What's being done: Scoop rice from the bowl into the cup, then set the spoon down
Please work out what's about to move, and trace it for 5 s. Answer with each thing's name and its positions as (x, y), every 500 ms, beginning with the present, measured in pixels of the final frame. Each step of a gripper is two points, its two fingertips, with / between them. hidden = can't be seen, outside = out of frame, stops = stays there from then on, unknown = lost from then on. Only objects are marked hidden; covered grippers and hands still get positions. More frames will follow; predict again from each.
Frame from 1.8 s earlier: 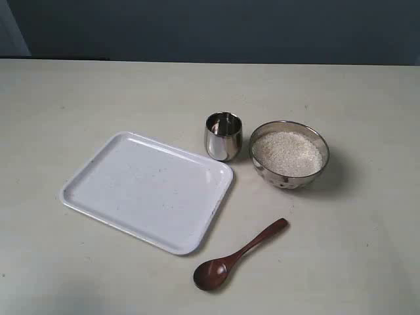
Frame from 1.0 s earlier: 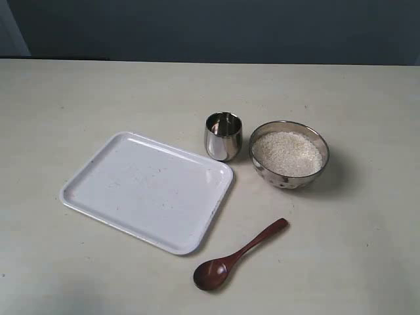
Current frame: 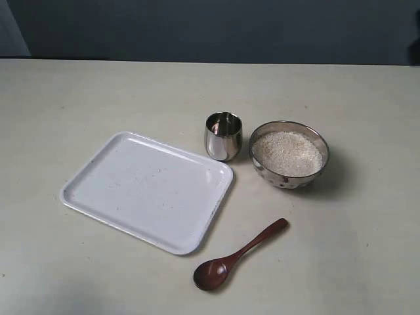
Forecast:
dark red wooden spoon: (238, 256) (238, 256) (238, 256) (238, 256) (238, 256) (238, 256) (238, 256) (238, 256) (241, 258) (254, 255) (279, 163)
white rectangular tray: (147, 192) (147, 192) (147, 192) (147, 192) (147, 192) (147, 192) (147, 192) (147, 192) (147, 192) (131, 168) (131, 168)
robot's right gripper: (404, 63)/(405, 63) (298, 157)/(300, 155) (283, 281)/(278, 244) (262, 266)/(256, 233) (272, 263)/(263, 233) (270, 245)/(261, 218) (270, 238)/(265, 215) (273, 251)/(267, 218) (270, 260)/(265, 230) (284, 267)/(282, 255) (310, 180)/(309, 168)

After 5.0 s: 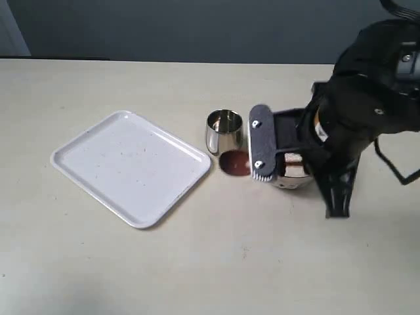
dark red wooden spoon: (279, 163) (302, 134) (316, 119) (314, 124) hidden hidden hidden hidden hidden hidden hidden
robot's right gripper: (310, 180)/(309, 168) (356, 100)/(354, 88) (356, 104)/(351, 94) (358, 99)/(352, 90) (349, 104)/(343, 95) (342, 111)/(335, 103) (336, 122)/(329, 114) (337, 133)/(331, 124) (337, 138)/(331, 129) (336, 146)/(332, 136) (340, 150)/(335, 140)

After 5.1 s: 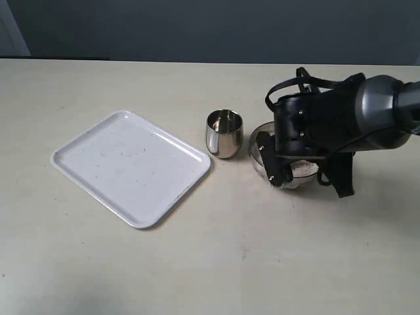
dark red wooden spoon: hidden (315, 154) (316, 161) (319, 162) (320, 168) (321, 173) (320, 172) (316, 153) (315, 152) (321, 154) (321, 152)
robot's right gripper: (340, 150)/(337, 140) (347, 159)/(345, 148) (346, 170)/(345, 159) (350, 172)/(349, 161) (349, 180)/(350, 169) (350, 191)/(354, 181) (345, 200)/(351, 191) (335, 174)/(342, 165) (334, 180)/(341, 171) (343, 181)/(350, 172) (344, 178)/(352, 170)

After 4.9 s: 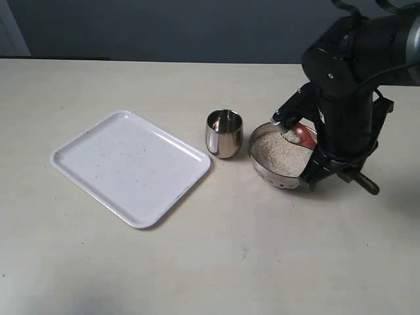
dark red wooden spoon: (327, 155) (299, 141) (272, 127) (266, 125) (263, 123) (262, 117) (259, 114) (258, 115) (258, 117) (263, 116) (267, 113)
robot's right gripper: (347, 182)/(355, 173) (317, 140)/(325, 133) (287, 149)/(294, 142) (285, 149)/(291, 142) (283, 145)/(287, 136) (288, 127)/(291, 117) (281, 124)/(283, 114) (281, 124)/(283, 114) (282, 123)/(284, 113) (291, 126)/(293, 116) (294, 114)/(295, 103)

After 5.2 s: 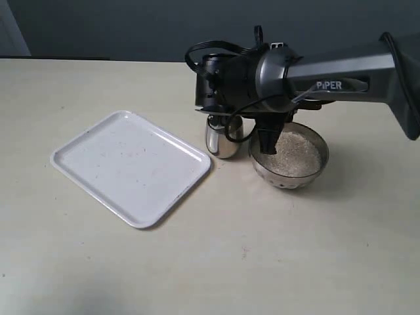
dark red wooden spoon: (268, 111) hidden hidden hidden hidden hidden (255, 100) (140, 108) (148, 142) (152, 146) (152, 146)
robot's right gripper: (294, 112)/(295, 102) (293, 102)/(295, 92) (300, 107)/(301, 96) (300, 109)/(301, 99) (300, 105)/(301, 94) (300, 105)/(301, 94) (279, 116)/(283, 106) (159, 135)/(167, 129) (160, 163)/(167, 158) (157, 150)/(167, 143) (196, 45)/(196, 45)

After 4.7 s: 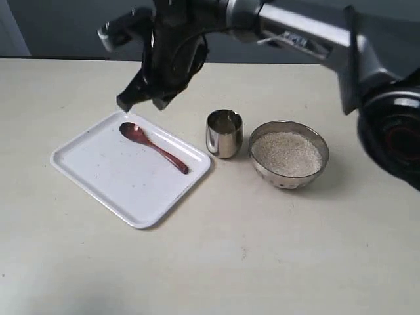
robot's right gripper: (160, 110)/(161, 109) (222, 34)/(222, 34) (331, 93)/(331, 93) (335, 97)/(335, 97) outside outside outside outside outside stops

